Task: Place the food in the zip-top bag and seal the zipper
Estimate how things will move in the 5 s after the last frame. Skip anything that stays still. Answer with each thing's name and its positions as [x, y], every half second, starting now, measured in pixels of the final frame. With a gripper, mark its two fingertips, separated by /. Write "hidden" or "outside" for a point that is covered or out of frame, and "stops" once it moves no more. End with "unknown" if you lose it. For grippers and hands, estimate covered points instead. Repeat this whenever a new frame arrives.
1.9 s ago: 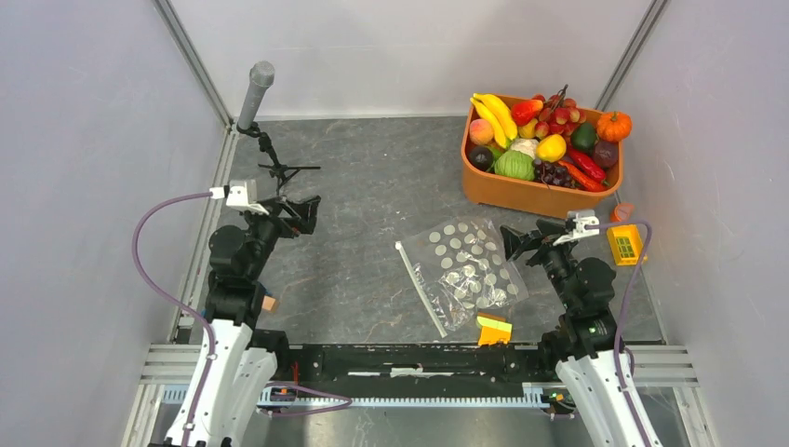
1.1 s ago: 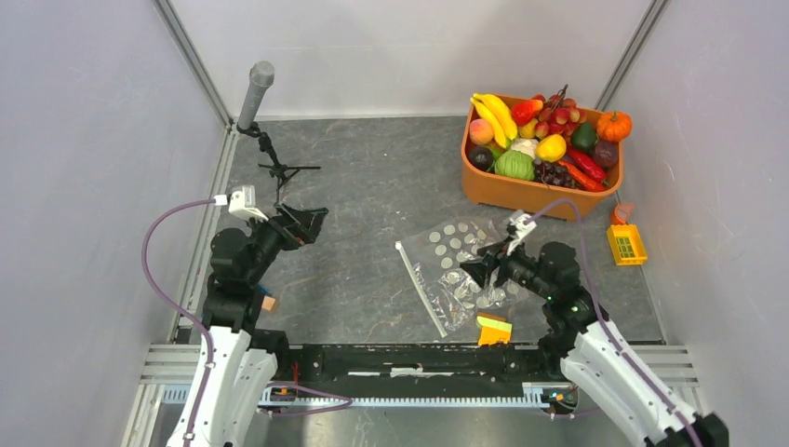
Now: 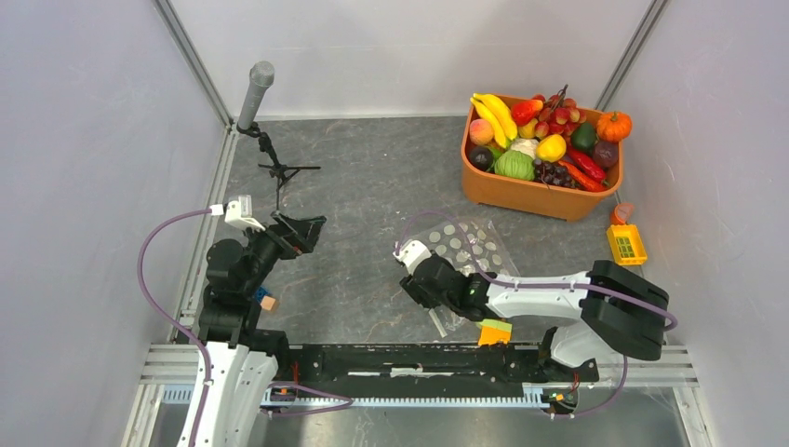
clear polka-dot zip-top bag: [460, 270] [460, 268] [461, 265] [461, 265] [461, 265] [463, 262] [460, 259] [445, 256] stops
robot's left gripper: [299, 222]/[322, 217] [297, 227]/[321, 221] [295, 230]/[319, 223] [296, 231]/[320, 224] [296, 231]/[320, 224] [297, 231]/[321, 223] [306, 231]/[329, 226] [352, 242]/[369, 243] [373, 244]/[386, 245] [380, 244]/[390, 243] [381, 245]/[392, 244]
robot's right gripper: [417, 293]/[432, 276] [416, 286]/[422, 279] [420, 278]/[420, 278] [412, 285]/[429, 270] [421, 282]/[436, 271] [424, 280]/[425, 279] [422, 277]/[422, 277] [413, 270]/[413, 270] stops

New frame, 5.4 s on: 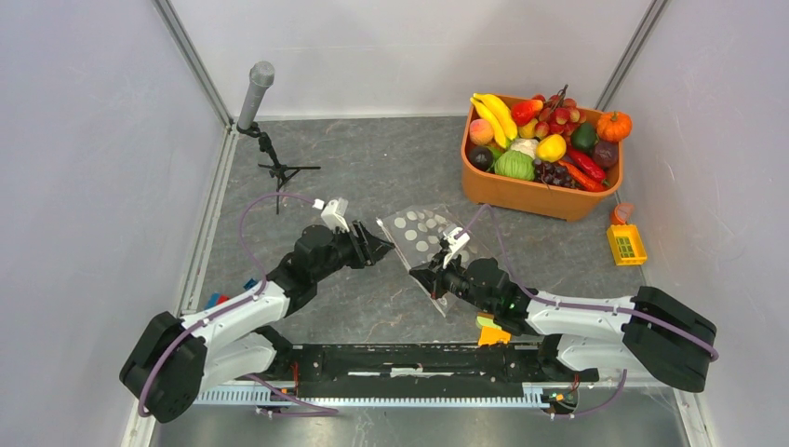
clear polka-dot zip-top bag: [440, 256] [440, 256] [440, 256] [439, 258] [437, 259] [436, 255] [433, 248] [426, 244] [418, 243] [408, 243] [389, 239]
robot's left gripper: [381, 245]/[393, 244] [381, 245]/[392, 244] [382, 248]/[392, 247] [385, 248]/[394, 247] [390, 252]/[397, 251] [404, 255]/[404, 255] [406, 241]/[406, 241] [394, 245]/[394, 245] [390, 246]/[390, 246] [381, 243]/[385, 243] [369, 248]/[382, 249]
robot's right gripper: [410, 270]/[410, 270] [410, 271]/[410, 271] [410, 272]/[410, 272] [409, 274]/[409, 274] [409, 270]/[409, 270] [413, 264]/[413, 264] [400, 263]/[405, 259] [405, 260]/[411, 257] [395, 260]/[401, 256] [395, 254]/[395, 254] [384, 247]/[384, 247]

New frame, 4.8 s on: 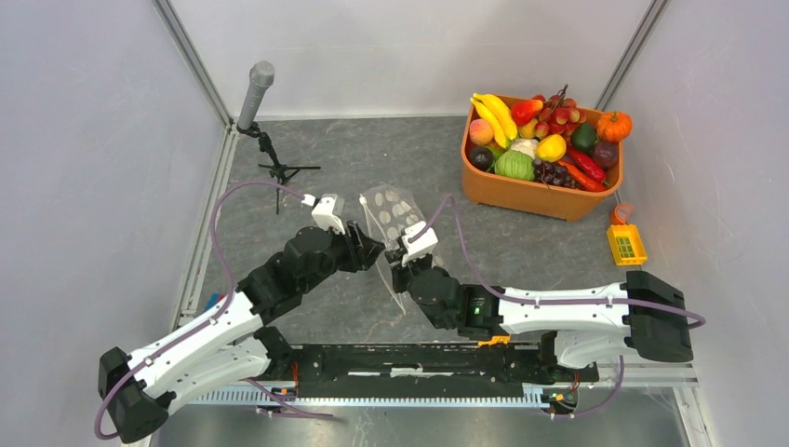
clear polka-dot zip-top bag: [399, 245] [376, 231] [355, 220] [355, 218] [367, 230] [374, 237] stops
robot's left gripper: [369, 243]/[383, 244] [364, 248]/[378, 250] [359, 250]/[359, 250] [349, 238]/[349, 238] [360, 257]/[360, 257] [367, 256]/[367, 256] [371, 255]/[380, 256] [371, 253]/[387, 255] [380, 253]/[380, 253] stops
robot's right gripper: [387, 250]/[387, 250] [380, 236]/[380, 236] [361, 223]/[361, 223] [387, 230]/[387, 230] [412, 242]/[412, 242] [420, 244]/[420, 244] [418, 244]/[418, 244] [417, 245]/[417, 245] [416, 246]/[416, 246] [415, 245]/[416, 245] [428, 215]/[444, 209]

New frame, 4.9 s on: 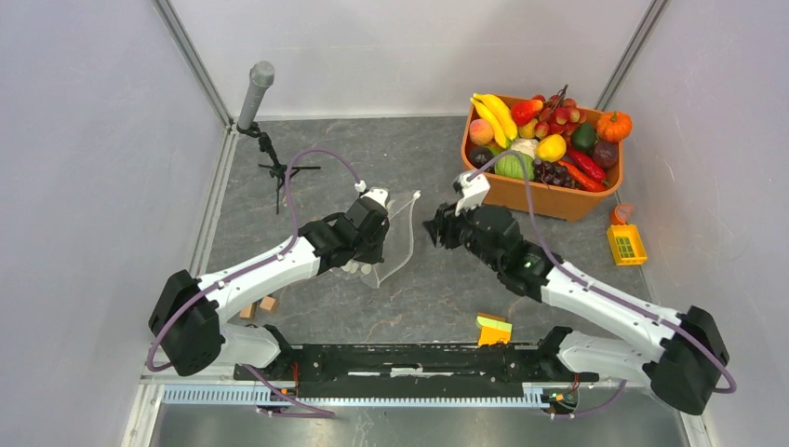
dark round plum: [481, 157] [481, 157] [481, 157] [481, 157] [481, 157] [477, 159] [463, 168] [450, 177] [406, 229] [401, 237] [366, 242]
robot's left gripper: [380, 252]/[380, 252] [381, 252]/[381, 252] [384, 252]/[384, 252] [386, 250]/[386, 250] [386, 249]/[386, 249] [386, 248]/[386, 248] [384, 250]/[384, 250] [383, 250]/[383, 250] [384, 249]/[384, 249] [385, 247]/[385, 247] [375, 235]/[375, 235]
robot's right gripper: [425, 220]/[440, 214] [551, 111]/[573, 114] [566, 147]/[589, 153] [523, 138]/[546, 137] [474, 159]/[494, 152] [471, 158]/[491, 150] [473, 152]/[489, 147] [455, 169]/[468, 161] [407, 233]/[414, 222] [401, 240]/[411, 230] [395, 237]/[410, 216]

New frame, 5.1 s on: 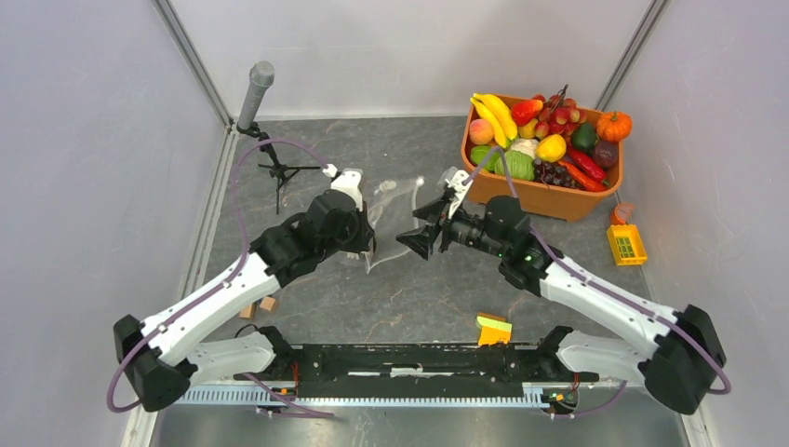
pink-orange peach: [481, 131] [481, 131] [481, 131] [481, 131] [481, 131] [481, 131] [480, 136] [478, 143] [478, 145] [469, 155] [431, 203]
robot's left gripper: [372, 232]/[372, 232] [365, 236]/[365, 236] [370, 241]/[370, 241] [372, 243]/[372, 243] stops
robot's right gripper: [397, 236]/[411, 214] [439, 171]/[462, 158] [474, 137]/[498, 133] [472, 127]/[495, 124] [470, 129]/[495, 125] [473, 130]/[488, 127] [474, 145]/[490, 141] [470, 151]/[491, 146] [469, 148]/[487, 143] [474, 141]/[491, 135] [424, 217]/[433, 203]

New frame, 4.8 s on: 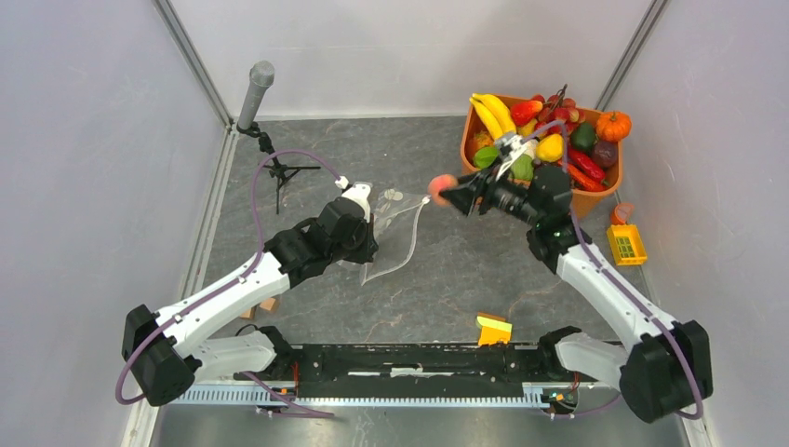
dark round plum: [366, 249] [367, 249] [365, 255] [362, 260] [360, 265] stops
pink-orange peach: [443, 189] [406, 235] [394, 238] [382, 241] [371, 243] stops
robot's right gripper: [442, 191]/[454, 180] [405, 238]/[413, 224] [389, 233]/[403, 219] [384, 234]/[401, 215] [419, 180]/[442, 162] [470, 153]/[494, 151] [524, 147]/[550, 150] [535, 162]/[556, 164] [542, 165]/[557, 167] [553, 160]/[556, 160] [559, 146]/[561, 146]

